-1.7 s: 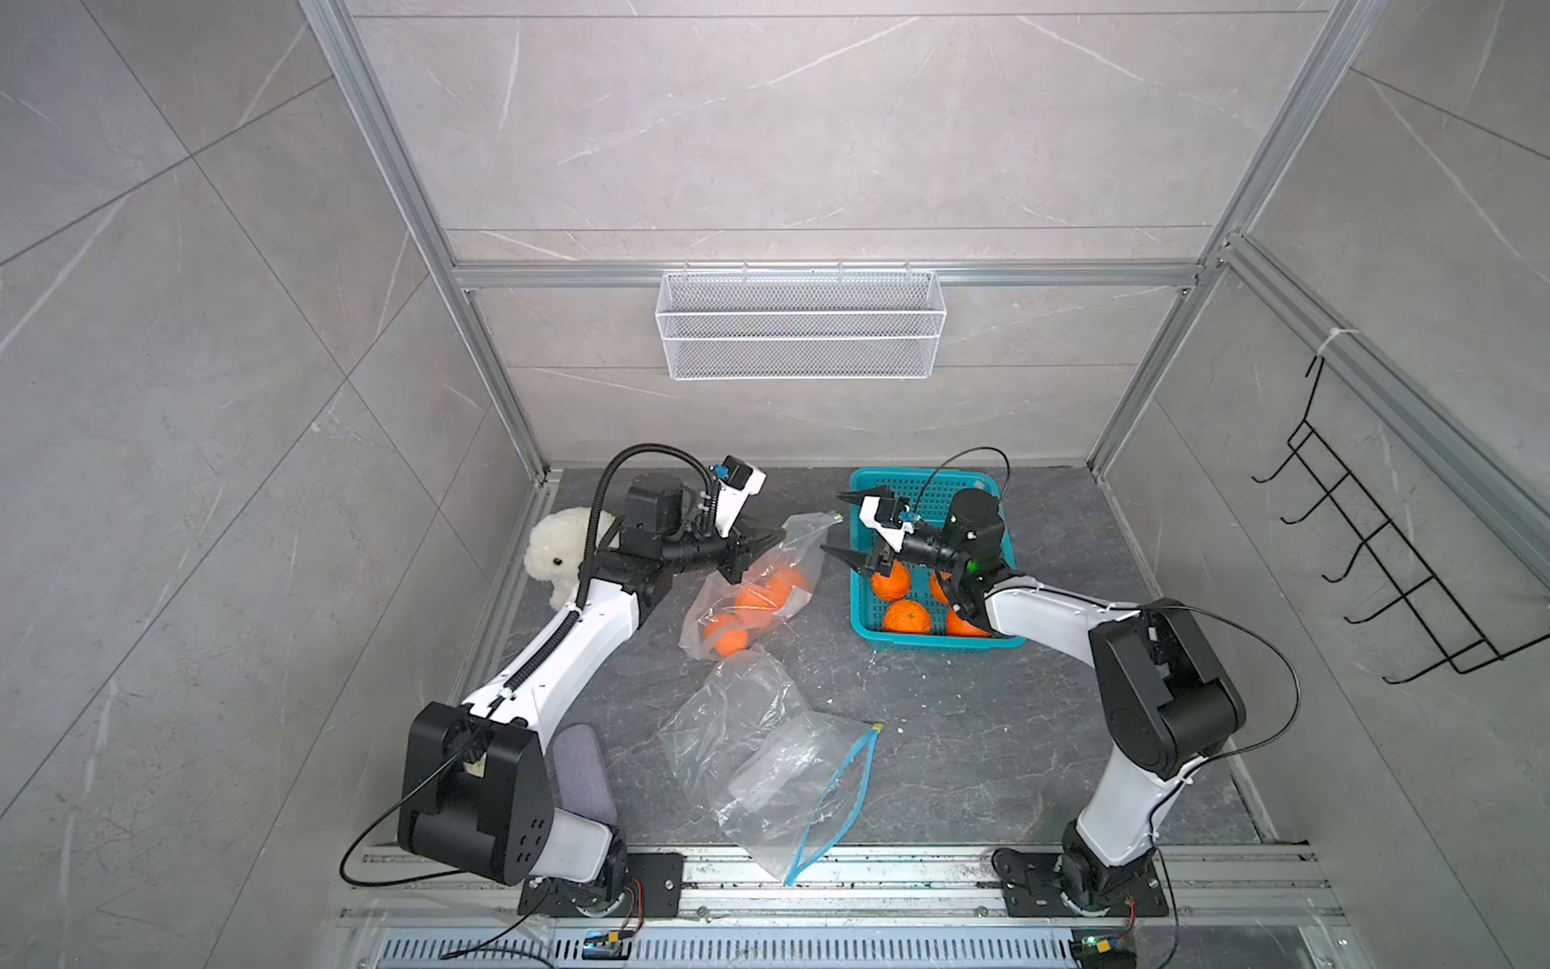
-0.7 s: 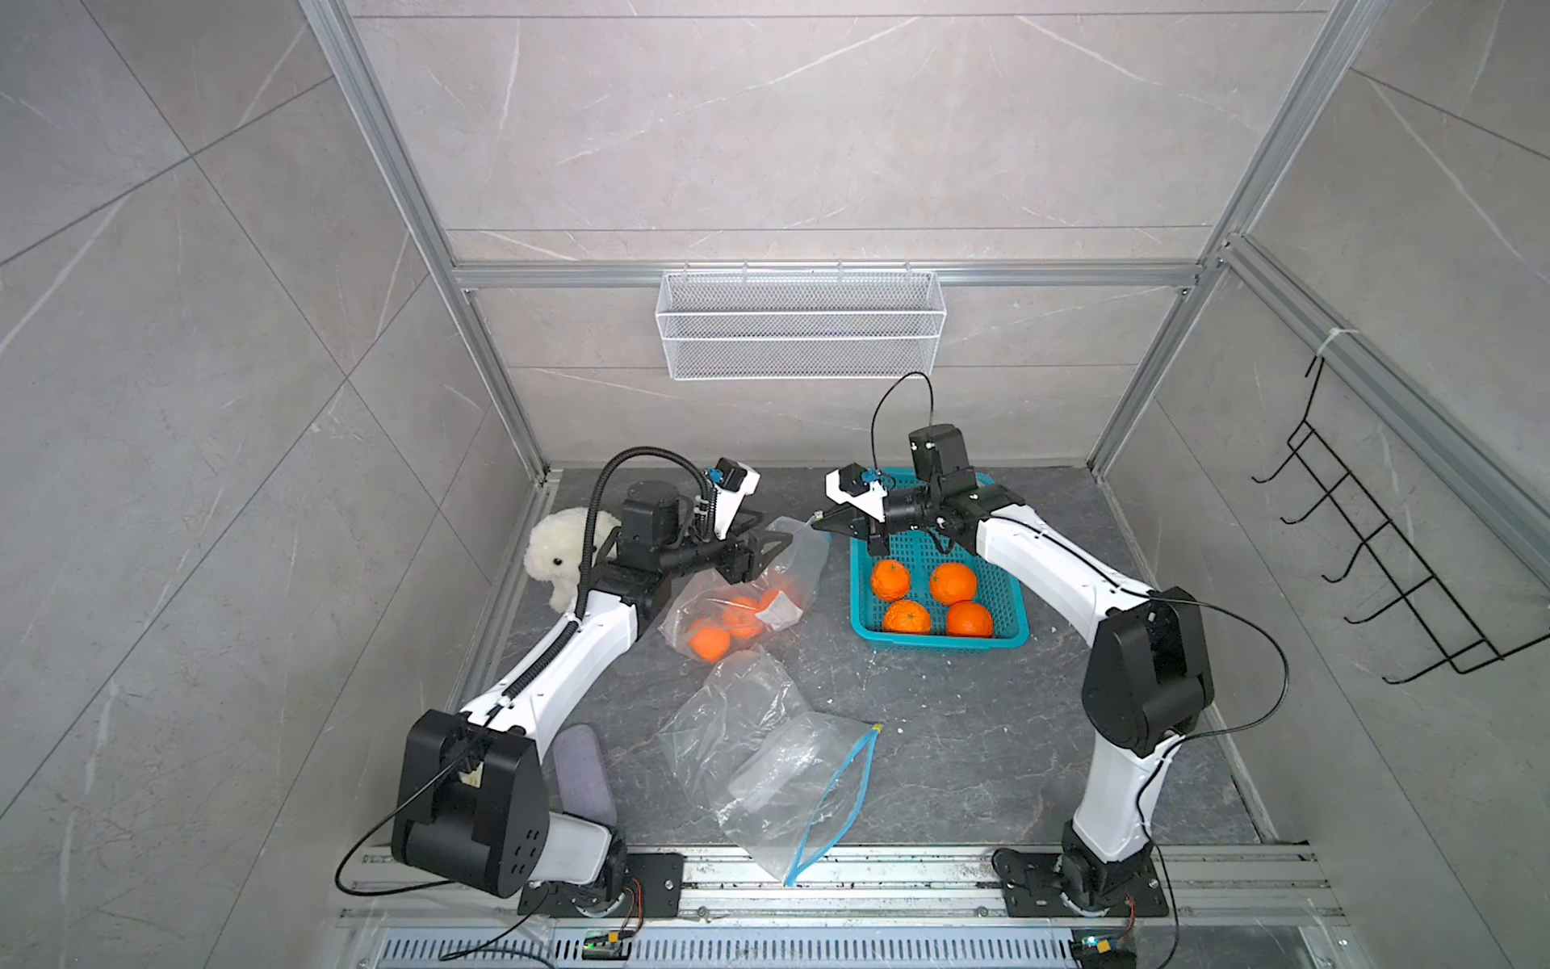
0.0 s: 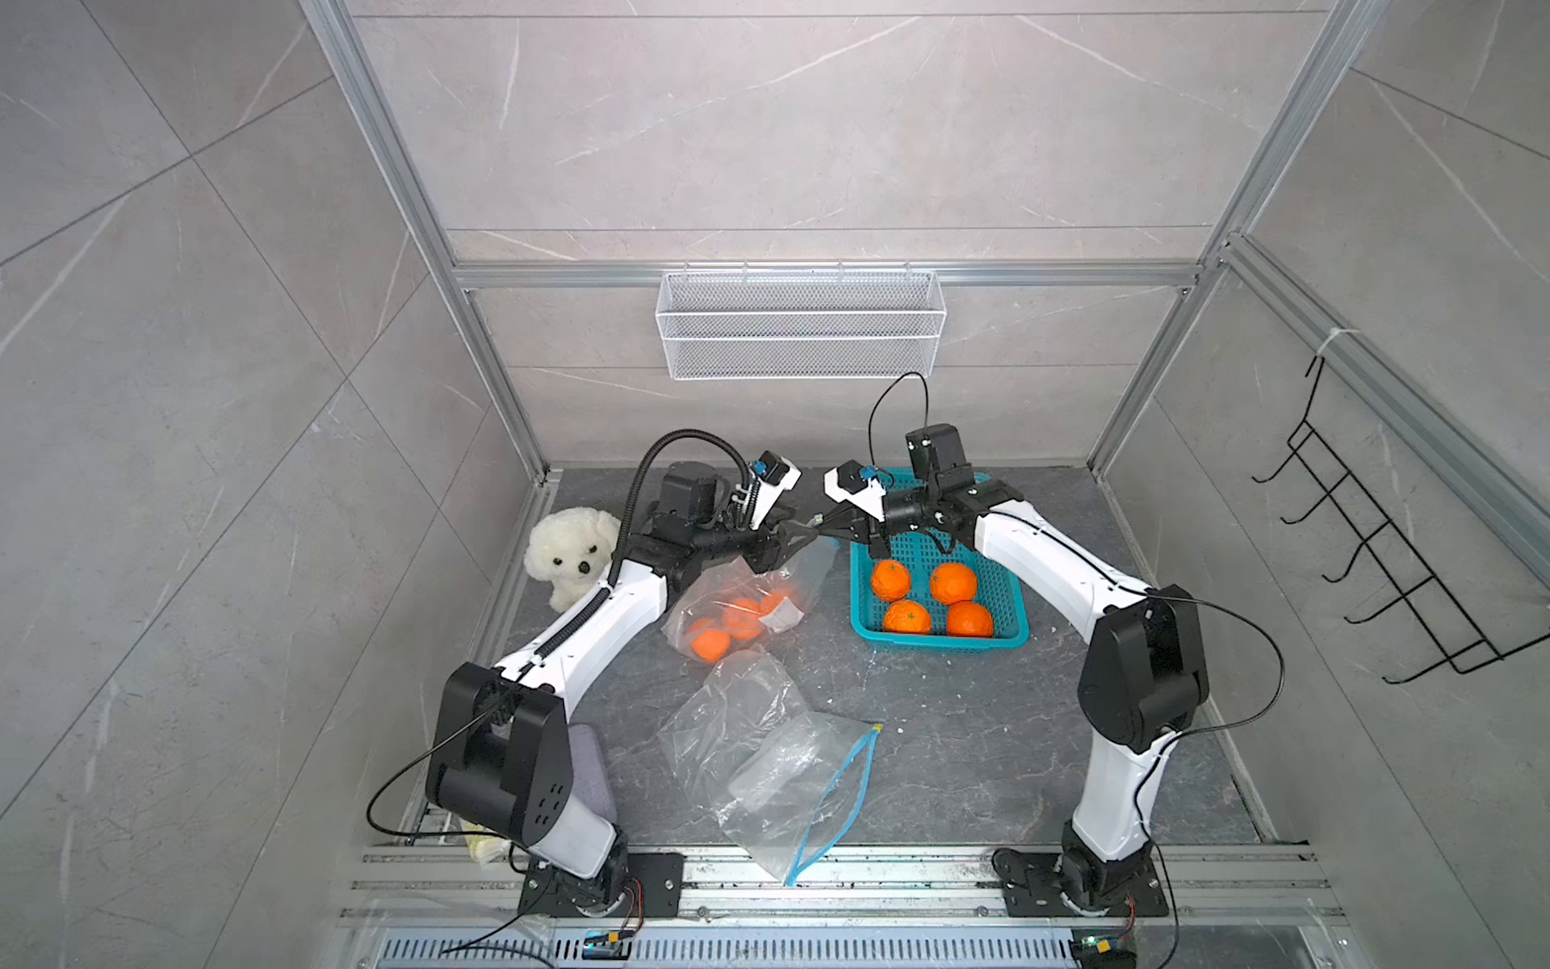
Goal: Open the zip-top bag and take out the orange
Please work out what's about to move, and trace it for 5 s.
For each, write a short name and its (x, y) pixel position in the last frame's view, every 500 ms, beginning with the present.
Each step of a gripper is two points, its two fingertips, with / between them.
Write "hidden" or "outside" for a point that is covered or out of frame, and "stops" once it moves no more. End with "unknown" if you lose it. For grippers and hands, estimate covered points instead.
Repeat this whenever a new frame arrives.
robot's left gripper: (797, 513)/(815, 535) (807, 533)/(808, 534) (805, 533)/(806, 534) (804, 533)/(804, 534) (803, 534)/(804, 535) (798, 529)/(798, 530) (782, 517)/(783, 518) stops
robot's right gripper: (813, 530)/(813, 529) (803, 558)/(804, 532) (804, 535)/(807, 509) (808, 530)/(809, 516) (806, 536)/(807, 523) (804, 528)/(804, 524) (789, 516)/(789, 512) (786, 513)/(786, 509) (802, 524)/(806, 493) (787, 515)/(790, 490) (781, 510)/(784, 489)

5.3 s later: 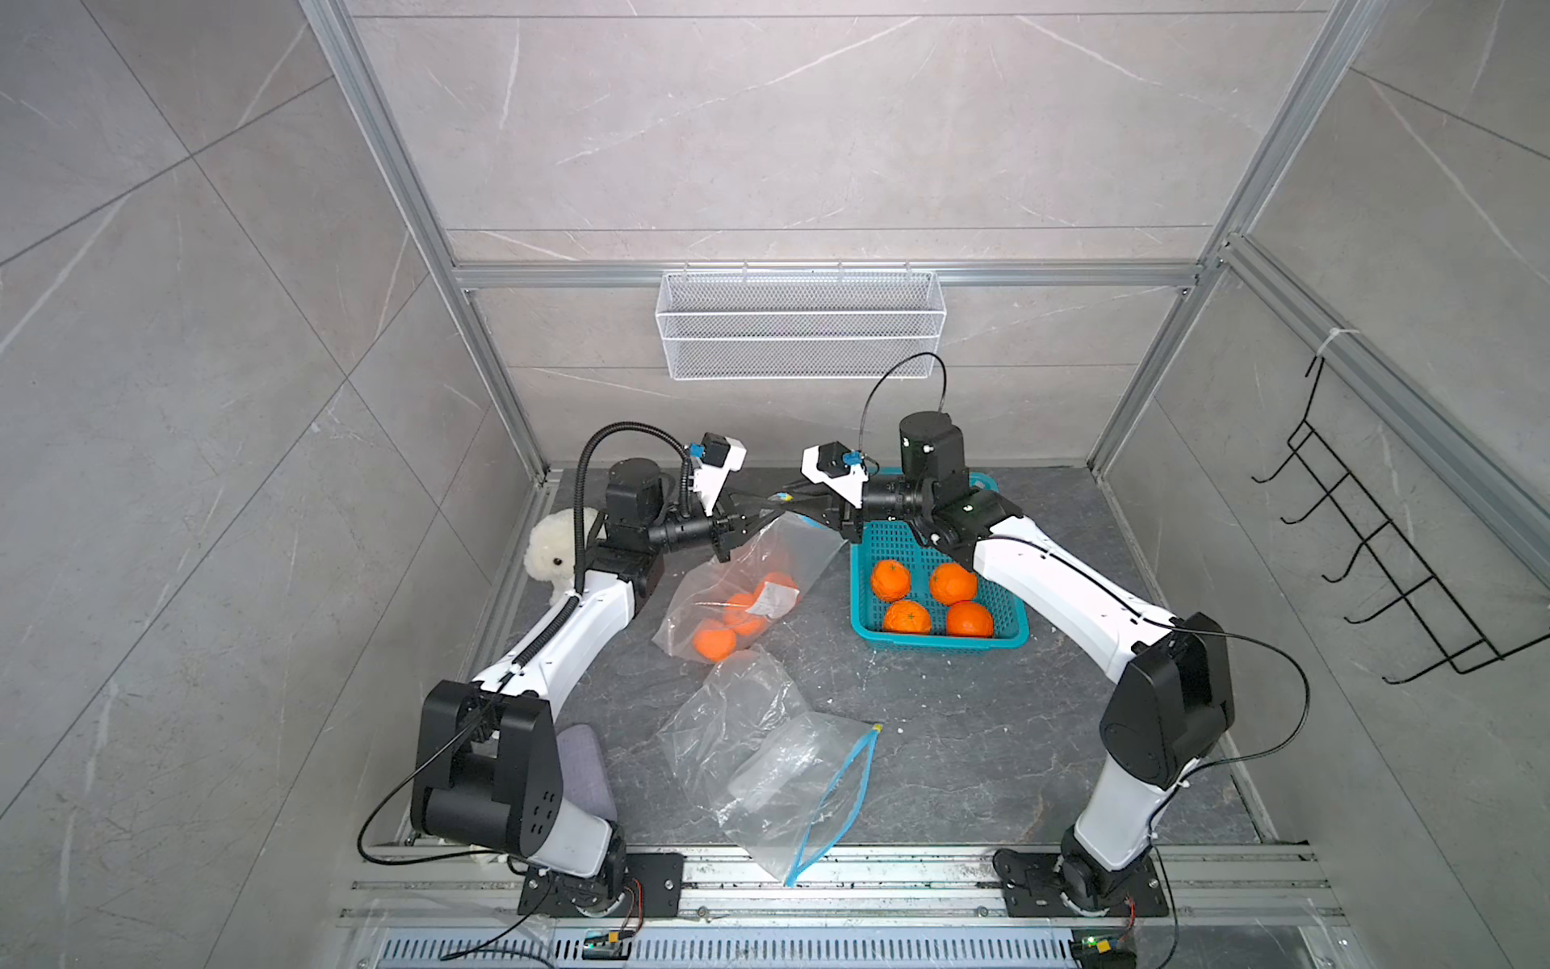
robot's left gripper: (782, 508)/(783, 508) (780, 498)/(789, 511) (790, 509)/(790, 510) (781, 512)/(781, 512) (766, 499)/(767, 500) (755, 494)/(756, 494) (730, 490)/(731, 490) (720, 483)/(735, 488) (725, 455)/(746, 458) (788, 509)/(795, 511) (789, 532)/(789, 532)
robot's right gripper: (782, 506)/(784, 490) (784, 499)/(785, 494) (790, 500)/(790, 496) (786, 504)/(786, 500) (792, 512)/(793, 508) (802, 513)/(803, 510) (827, 510)/(829, 507) (834, 509)/(836, 506) (818, 503)/(820, 500) (816, 490)/(817, 487) (825, 522)/(843, 493)

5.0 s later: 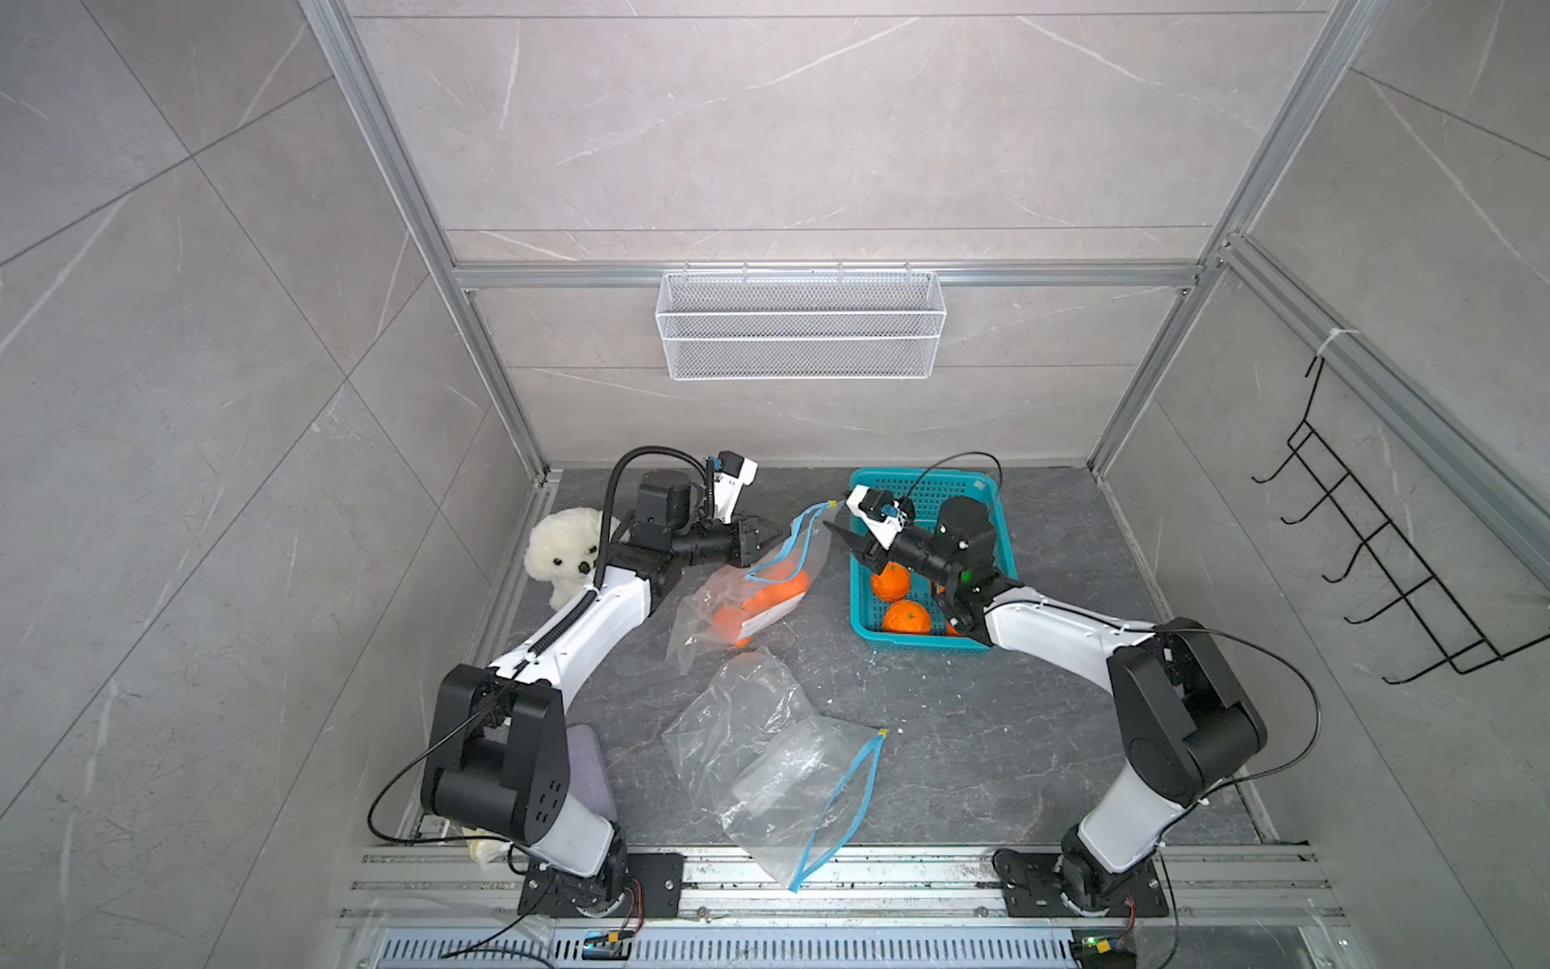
orange: (758, 603) (760, 610) (748, 596) (747, 601) (750, 609) (751, 610) (749, 610) (744, 606) (737, 590) (734, 574) (734, 574)
orange: (729, 623) (731, 620) (727, 620) (728, 623) (727, 623) (728, 623) (725, 623) (723, 624) (715, 608) (712, 574) (712, 574)
robot's left gripper: (789, 532)/(789, 532) (807, 551)/(807, 551) (796, 520)/(797, 520) (788, 528)/(788, 528) (792, 543)/(793, 543) (793, 545)/(794, 545) (799, 543)/(800, 543) (794, 540)/(794, 540) (768, 476)/(768, 476) (789, 536)/(789, 536) (785, 535)/(786, 535)
robot's right gripper: (825, 522)/(843, 493) (821, 541)/(843, 513) (795, 586)/(806, 569) (805, 589)/(840, 550) (789, 577)/(815, 533) (791, 587)/(814, 539) (779, 596)/(788, 553) (793, 592)/(794, 591) (770, 620)/(770, 619) (776, 637)/(783, 614) (785, 617)/(794, 594)

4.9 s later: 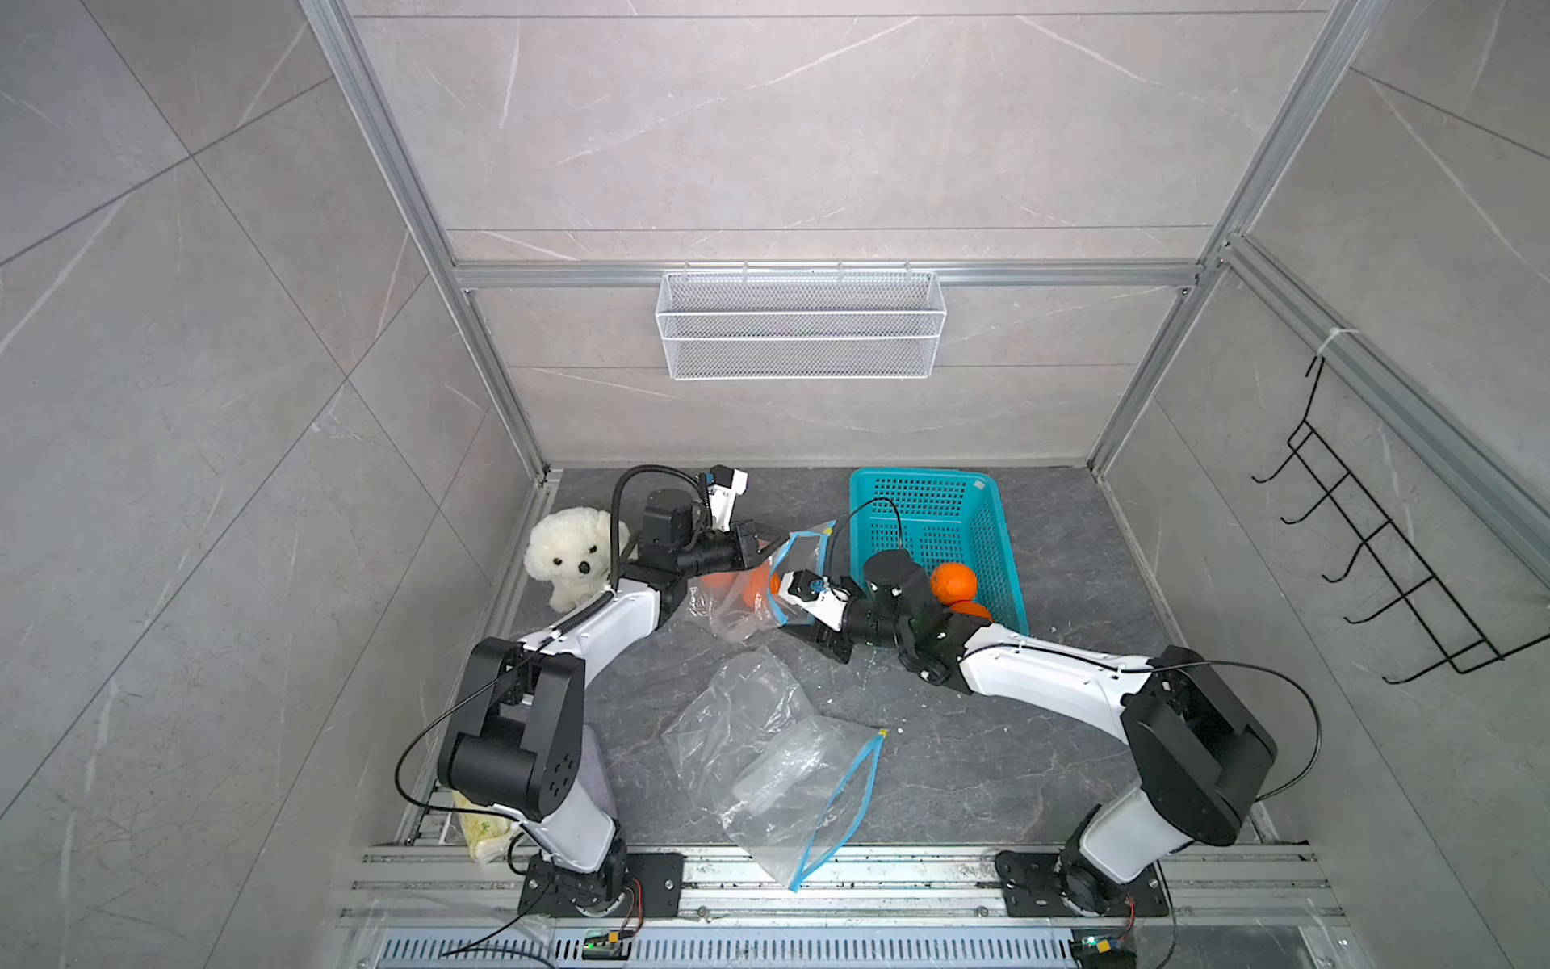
orange: (760, 584) (763, 579) (751, 577) (744, 574) (738, 581) (738, 590) (748, 601) (756, 589) (760, 598) (785, 594) (849, 553)
orange: (734, 574) (734, 572) (727, 567) (724, 562) (728, 550) (729, 545) (727, 547) (719, 538) (729, 540) (731, 536) hidden
robot's left gripper: (786, 535)/(787, 535) (783, 531)/(783, 531) (774, 528)/(775, 527) (777, 523)/(778, 523) (721, 507)/(749, 493) (736, 533)/(742, 528) (747, 563)/(752, 560) (747, 557)/(752, 554) (749, 558)/(754, 555) (751, 555)/(755, 552) (751, 552)/(762, 544)
robot's right gripper: (781, 627)/(791, 598) (784, 601)/(796, 581) (801, 591)/(812, 570) (747, 585)/(759, 571) (742, 581)/(756, 569) (748, 599)/(764, 589) (740, 599)/(763, 586) (728, 596)/(757, 581) (749, 605)/(773, 592) (775, 606)/(799, 590) (852, 561)/(879, 550)

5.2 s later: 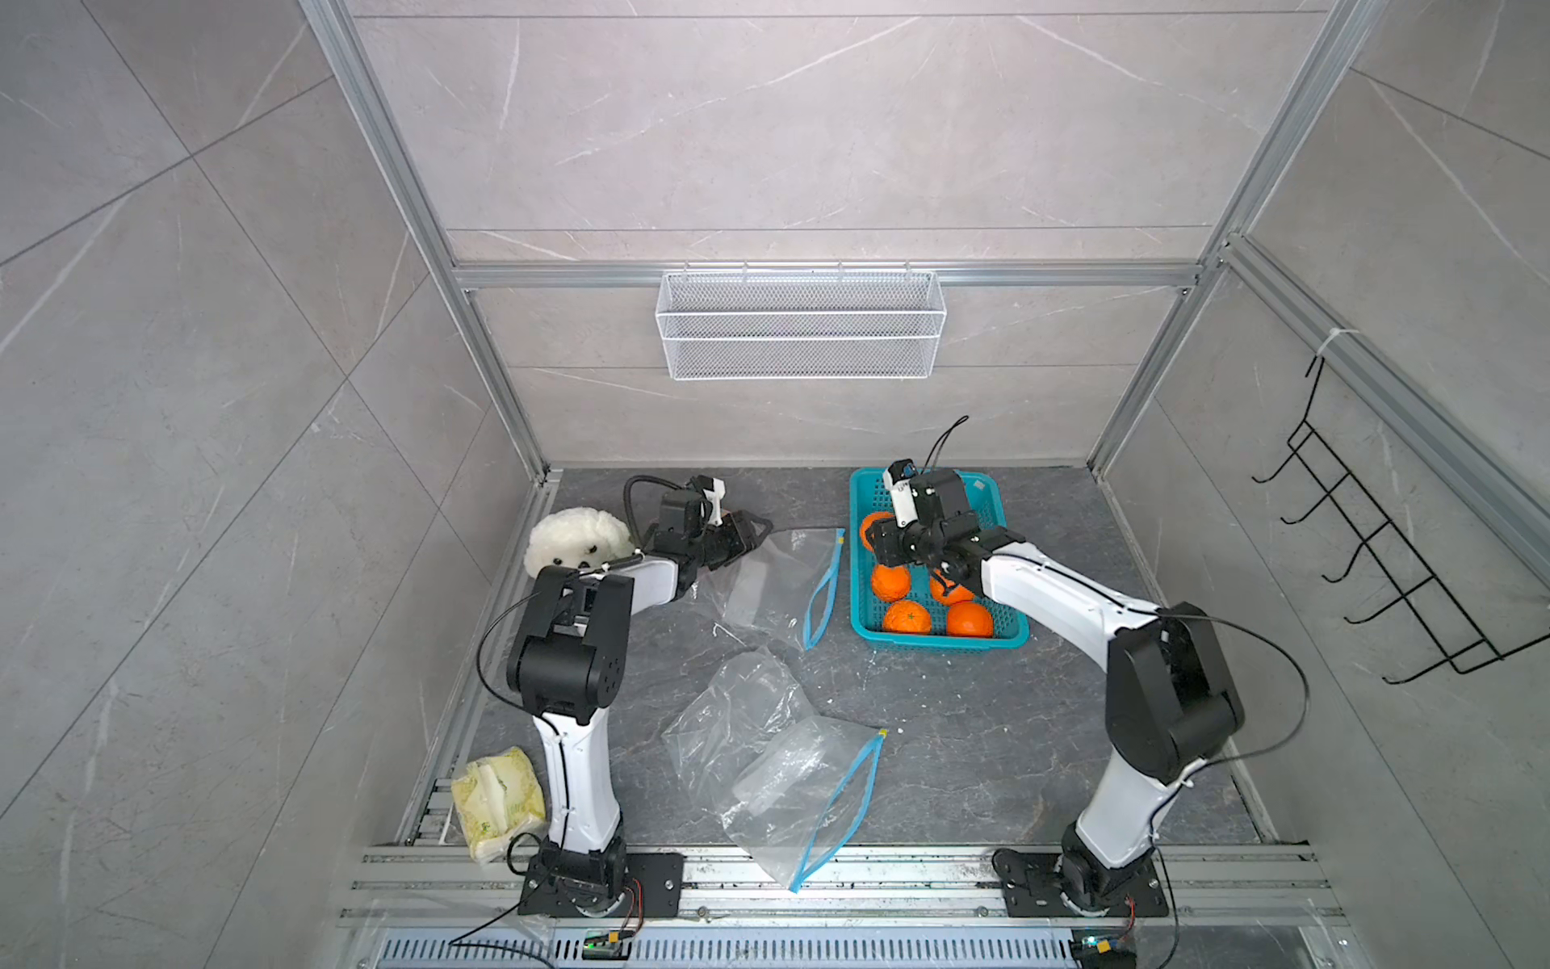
robot's left gripper: (756, 537)/(773, 526) (744, 520)/(769, 508) (711, 499)/(738, 488) (718, 517)/(727, 512) (715, 517)/(716, 517) (710, 516)/(710, 515) (710, 516)/(711, 516) (702, 523)/(726, 509) (732, 526)/(763, 515) (772, 578)/(798, 576) (756, 596)/(794, 598)
robot's right gripper: (870, 534)/(898, 528) (873, 540)/(900, 536) (867, 550)/(910, 544) (807, 560)/(827, 546) (819, 591)/(836, 580) (828, 601)/(840, 590) (789, 602)/(799, 592) (774, 592)/(785, 582) (786, 584)/(798, 576) (794, 580)/(805, 574) (789, 568)/(801, 561)

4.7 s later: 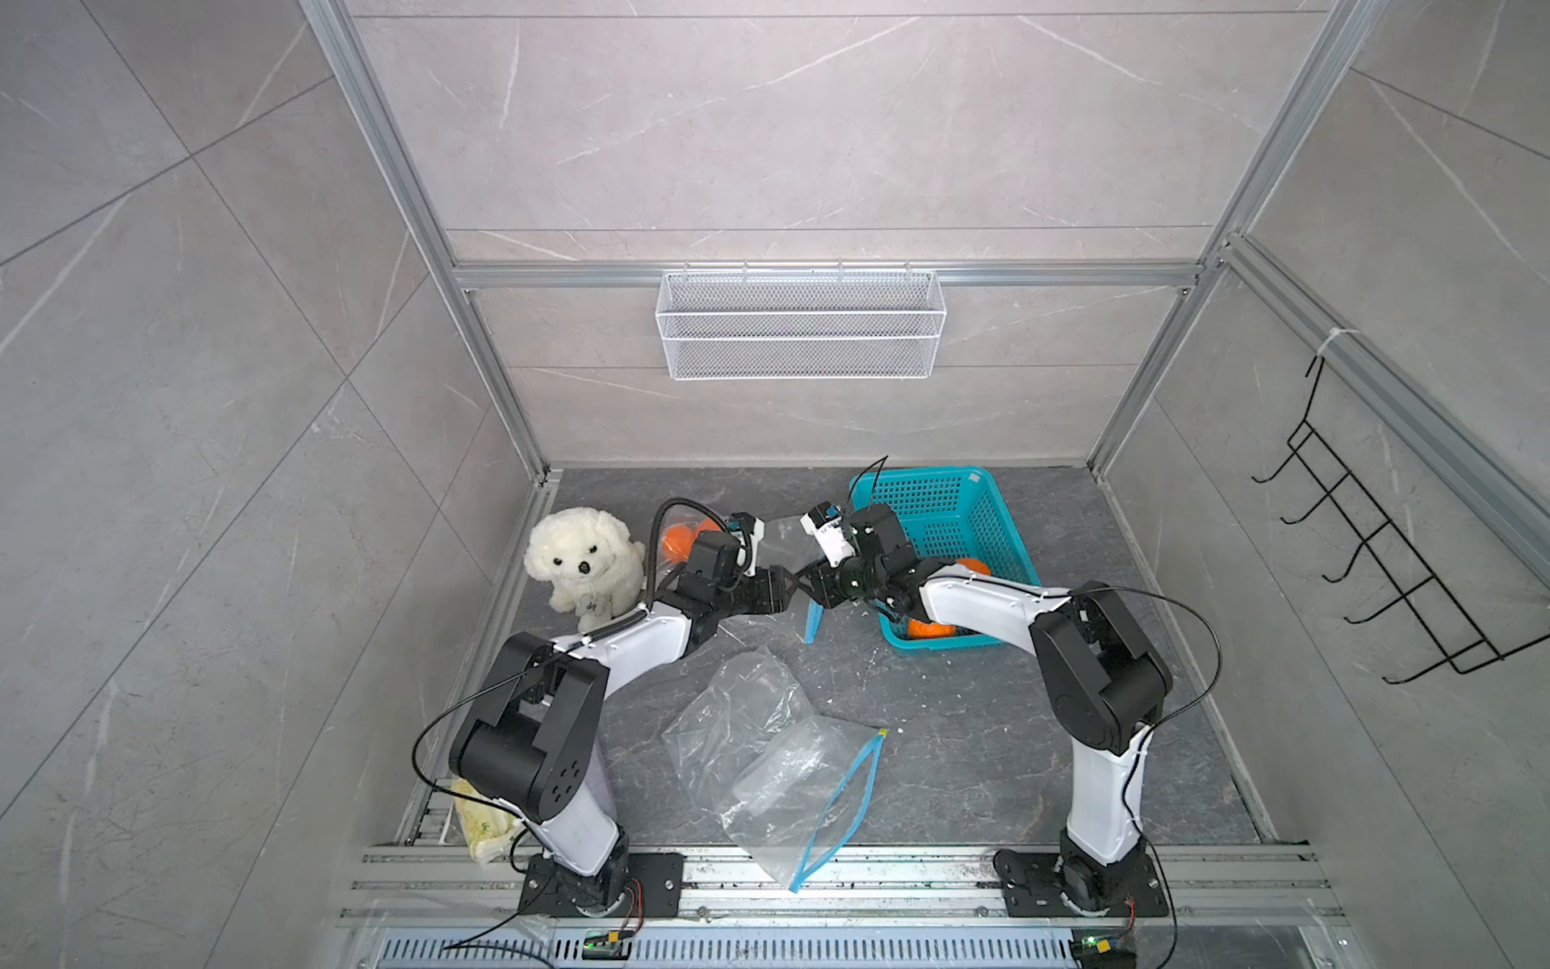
orange: (710, 538) (710, 538) (706, 534) (699, 537) (709, 544) hidden (710, 567) (728, 575) (744, 590) (766, 602) (816, 575)
orange: (678, 543) (681, 543) (676, 539) (672, 540) (679, 542) hidden (673, 572) hidden hidden (717, 564) (712, 558)
robot's left gripper: (770, 584)/(799, 583) (764, 596)/(800, 598) (785, 588)/(787, 588) (769, 576)/(770, 576) (771, 562)/(772, 562) (777, 567)/(786, 565) (682, 526)/(714, 513) (719, 552)/(729, 548) (743, 563)/(744, 562) (745, 567)/(746, 566) (734, 560)/(734, 559)
robot's right gripper: (793, 580)/(805, 573) (789, 568)/(800, 562) (800, 571)/(812, 565) (798, 576)/(804, 571) (769, 587)/(778, 579) (755, 580)/(769, 569) (751, 586)/(765, 575) (748, 609)/(763, 596) (730, 594)/(755, 575) (746, 608)/(766, 592) (784, 590)/(806, 574)

